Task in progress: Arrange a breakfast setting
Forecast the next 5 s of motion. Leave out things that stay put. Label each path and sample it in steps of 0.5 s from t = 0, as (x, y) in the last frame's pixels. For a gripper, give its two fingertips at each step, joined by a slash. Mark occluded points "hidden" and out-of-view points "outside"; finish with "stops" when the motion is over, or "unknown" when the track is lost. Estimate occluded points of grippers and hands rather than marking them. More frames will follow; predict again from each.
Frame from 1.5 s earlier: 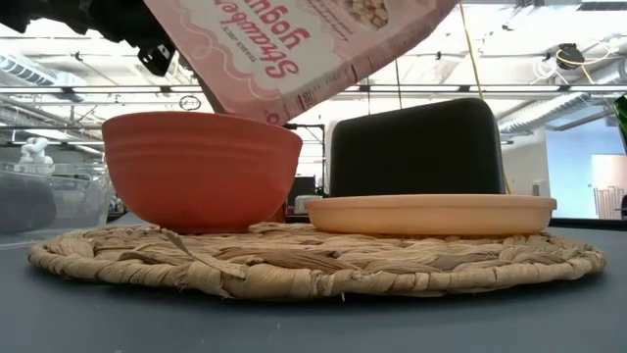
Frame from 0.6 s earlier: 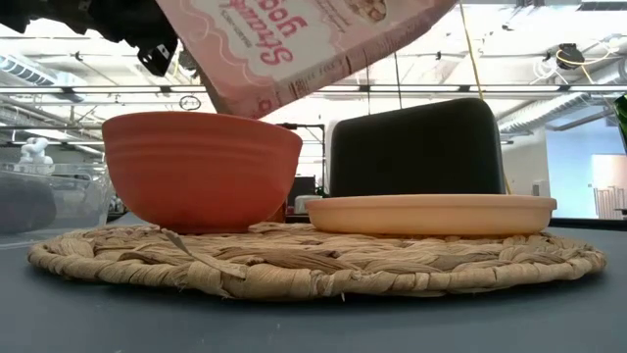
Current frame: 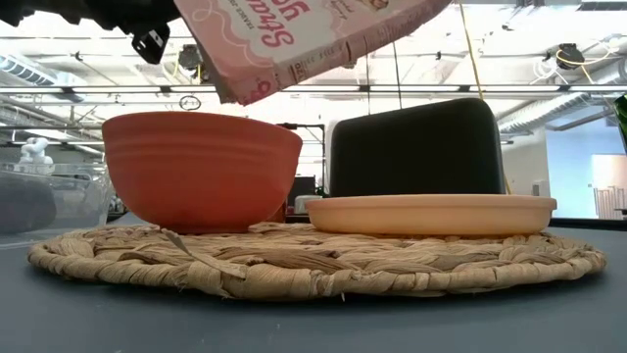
pink strawberry yogurt cereal box: (309, 18) (311, 14) (311, 12) (310, 7) (310, 2) hidden hidden hidden hidden hidden hidden
robot's left gripper: (193, 5)/(191, 3) (188, 5)/(186, 2) (195, 21)/(189, 5) (178, 60)/(166, 42) (176, 66)/(164, 47) (176, 65)/(165, 46) (176, 65)/(165, 46) (185, 43)/(174, 20) (203, 18)/outside outside outside

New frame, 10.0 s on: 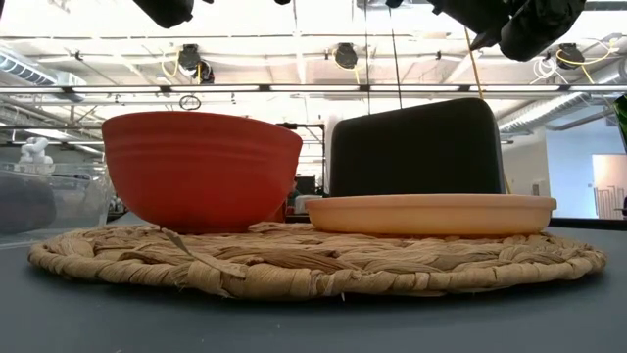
pink strawberry yogurt cereal box: hidden hidden hidden hidden (221, 2) (207, 27) (182, 70) (165, 108) (173, 130) (170, 150) (177, 150)
robot's left gripper: outside outside outside outside outside (177, 43)/(186, 42) (152, 119)/(161, 117) (160, 140)/(168, 138) (167, 159)/(174, 157) (156, 179)/(164, 179) (153, 180)/(166, 180)

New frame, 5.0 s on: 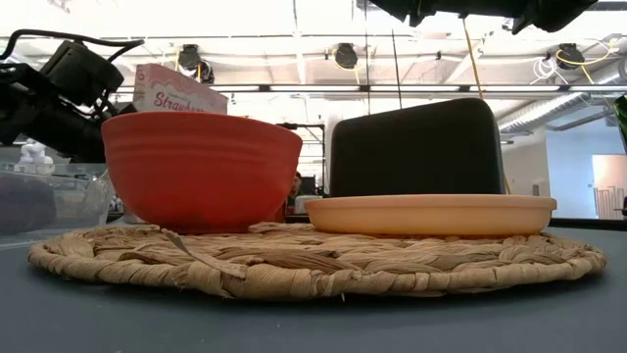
robot's left gripper: (153, 180)/(166, 180) (147, 180)/(172, 179) (147, 180)/(173, 178) (144, 181)/(176, 178) (148, 173)/(179, 171) (149, 155)/(181, 152) (151, 137)/(184, 133) (152, 118)/(184, 111) (150, 111)/(183, 101) (147, 96)/(178, 84) (142, 85)/(173, 70)

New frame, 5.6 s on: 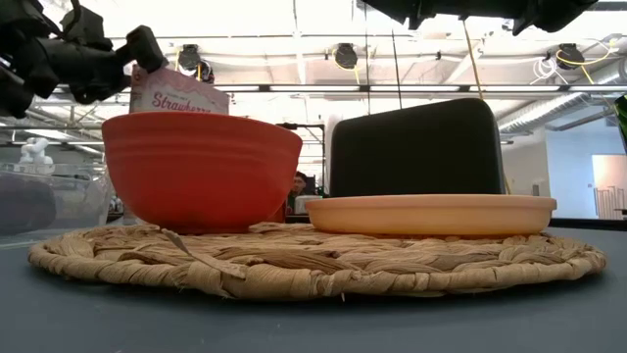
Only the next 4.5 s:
robot's left gripper: (139, 79)/(169, 60) (144, 50)/(174, 30) (147, 41)/(177, 21) (157, 13)/outside outside (206, 21)/outside (212, 35)/outside stops
robot's right gripper: outside outside outside outside outside/(363, 0) outside/(361, 4) (388, 38)/(405, 53) (411, 76)/(424, 87) (413, 106)/(421, 111) (416, 112)/(422, 115)

